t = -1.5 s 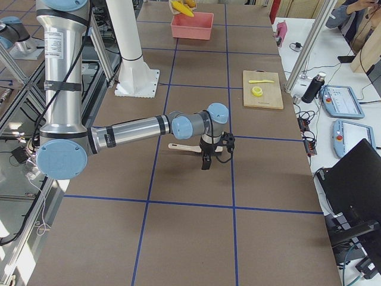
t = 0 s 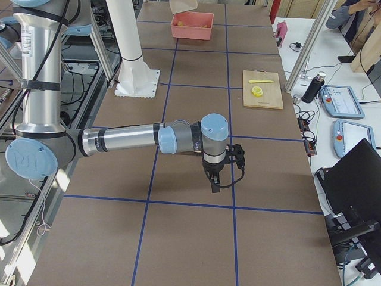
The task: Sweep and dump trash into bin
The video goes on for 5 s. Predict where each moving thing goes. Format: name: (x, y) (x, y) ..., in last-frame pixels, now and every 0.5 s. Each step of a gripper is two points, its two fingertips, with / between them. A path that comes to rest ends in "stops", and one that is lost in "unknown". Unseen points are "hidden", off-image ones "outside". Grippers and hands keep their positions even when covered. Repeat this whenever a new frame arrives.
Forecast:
beige dustpan: (183, 2) (190, 1) (198, 0) (209, 4) (221, 10) (213, 25) (203, 42) (198, 47) (193, 48) stops
robot's left gripper: outside outside outside outside outside (213, 22)/(213, 22) (204, 33)/(204, 33) (197, 36)/(197, 36) (193, 36)/(193, 36) stops
robot's right gripper: (212, 171)/(215, 190) (209, 172)/(212, 192) (207, 174)/(209, 194) (202, 178)/(203, 198) stops

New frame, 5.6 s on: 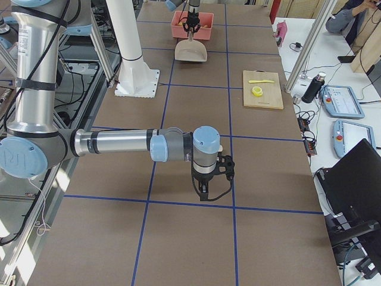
robot's left gripper: (192, 38)/(192, 38) (194, 39)/(190, 38) (199, 36)/(189, 36) (203, 27)/(192, 29) (211, 7)/(205, 10) outside outside outside outside/(209, 1) outside outside

